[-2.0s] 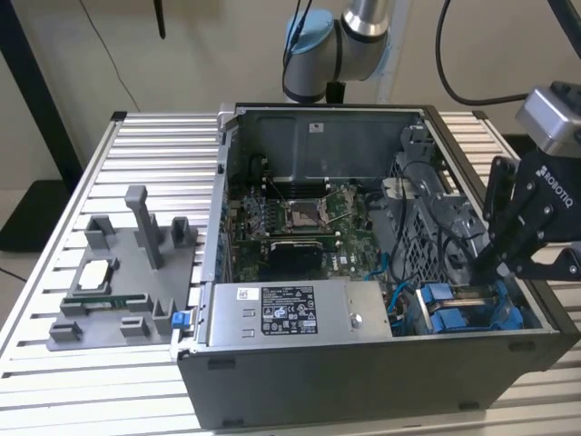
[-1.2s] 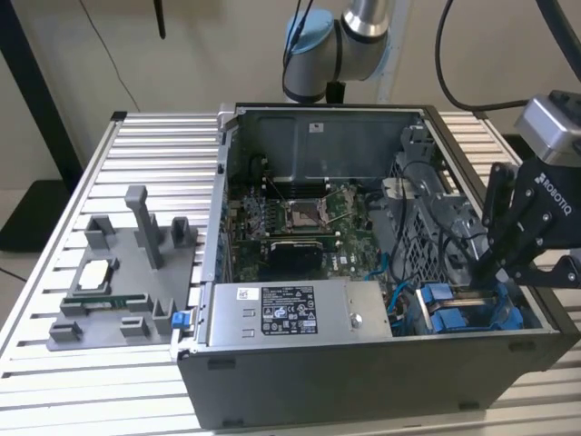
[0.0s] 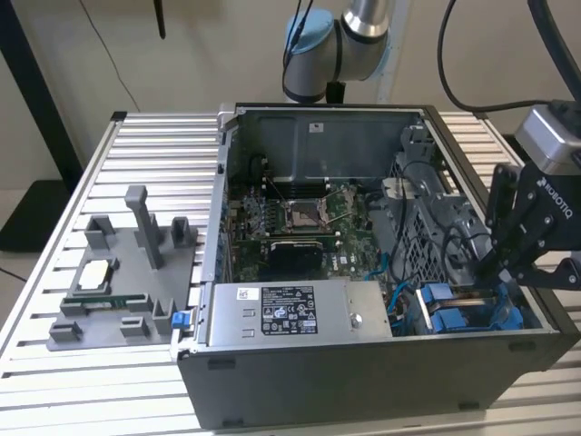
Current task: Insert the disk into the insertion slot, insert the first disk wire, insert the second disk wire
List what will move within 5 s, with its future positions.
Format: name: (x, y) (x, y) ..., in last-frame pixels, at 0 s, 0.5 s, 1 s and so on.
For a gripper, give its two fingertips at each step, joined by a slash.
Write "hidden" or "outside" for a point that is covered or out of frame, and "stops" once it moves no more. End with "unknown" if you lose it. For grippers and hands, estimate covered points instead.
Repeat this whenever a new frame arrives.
black Robotiq gripper: (473, 276)/(478, 285) (473, 277)/(478, 286) (473, 278)/(477, 287) (472, 277)/(477, 286) (472, 277)/(476, 287) (471, 278)/(476, 287) (471, 279)/(476, 288) (471, 277)/(476, 286) (471, 269)/(479, 282) (472, 260)/(483, 278) (475, 255)/(485, 273)

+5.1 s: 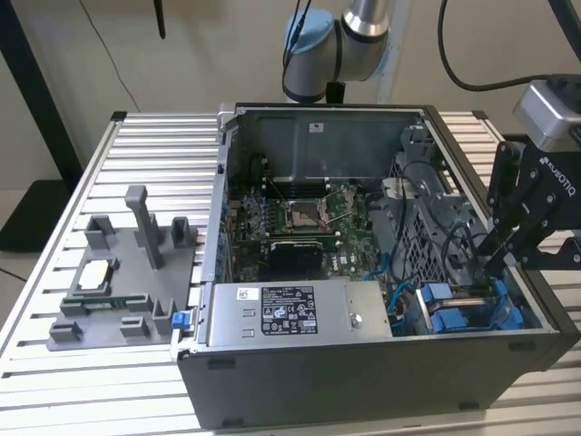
black Robotiq gripper: (476, 253)/(486, 272) (477, 253)/(487, 272) (479, 253)/(489, 272) (484, 252)/(492, 270) (488, 250)/(496, 268) (492, 249)/(499, 266) (494, 249)/(501, 266) stops

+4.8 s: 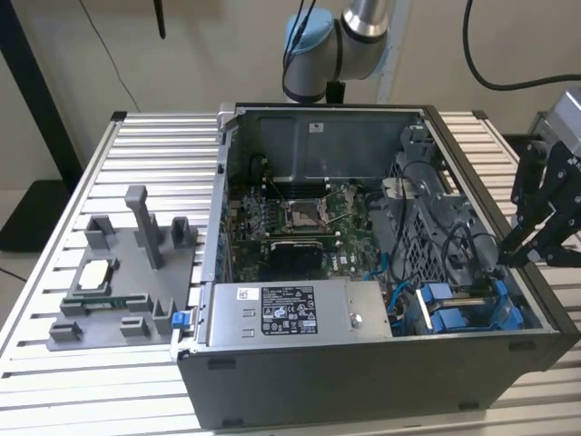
thin black disk cable: (471, 241) (471, 239) (470, 238) (469, 235) (468, 234) (468, 234) (468, 233) (465, 229) (461, 226) (457, 223) (452, 225)
black Robotiq gripper: (498, 249)/(504, 265) (497, 250)/(501, 262) (496, 251)/(499, 259) (494, 249)/(496, 255) (494, 248)/(496, 254) (494, 247)/(495, 254) (493, 246)/(495, 253) (490, 244)/(492, 250) (485, 240)/(487, 246) (478, 235)/(480, 242) (470, 239)/(472, 245)

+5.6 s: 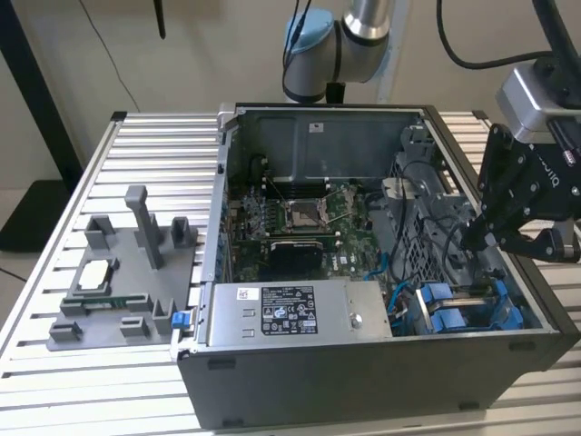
thin black disk cable: (446, 227) (447, 235) (446, 238) (445, 240) (445, 240) (445, 240) (444, 241) (444, 243) (443, 247) stops
black Robotiq gripper: (460, 243)/(463, 250) (464, 257)/(467, 264) (462, 262)/(464, 269) (460, 264)/(463, 272) (460, 265)/(463, 272) (460, 265)/(463, 272) (460, 266)/(463, 273) (459, 269)/(462, 276) (458, 274)/(460, 282) stops

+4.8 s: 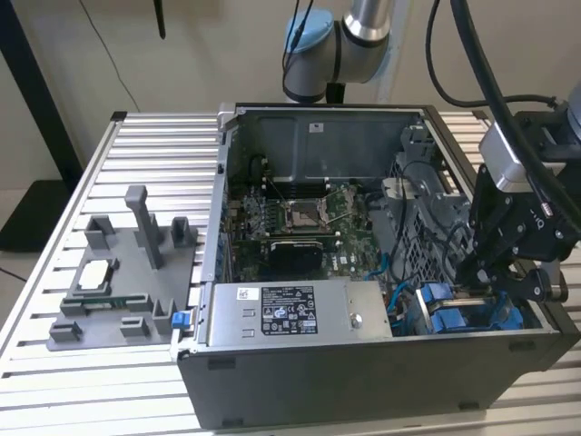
black Robotiq gripper: (455, 277)/(458, 284) (458, 276)/(460, 284) (460, 276)/(463, 283) (462, 276)/(465, 283) (464, 276)/(467, 284) (464, 277)/(466, 284) (463, 278)/(466, 285) (463, 279)/(466, 286) (463, 280)/(465, 287) (461, 282)/(463, 289) (466, 271)/(471, 284)

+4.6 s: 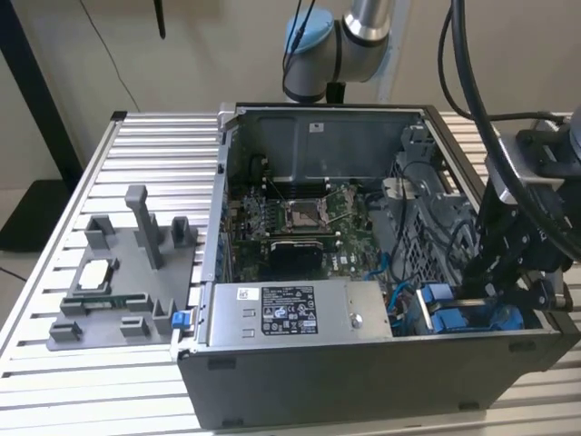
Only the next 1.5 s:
black Robotiq gripper: (460, 282)/(463, 290) (467, 268)/(473, 283) (474, 255)/(482, 275) (480, 244)/(489, 265)

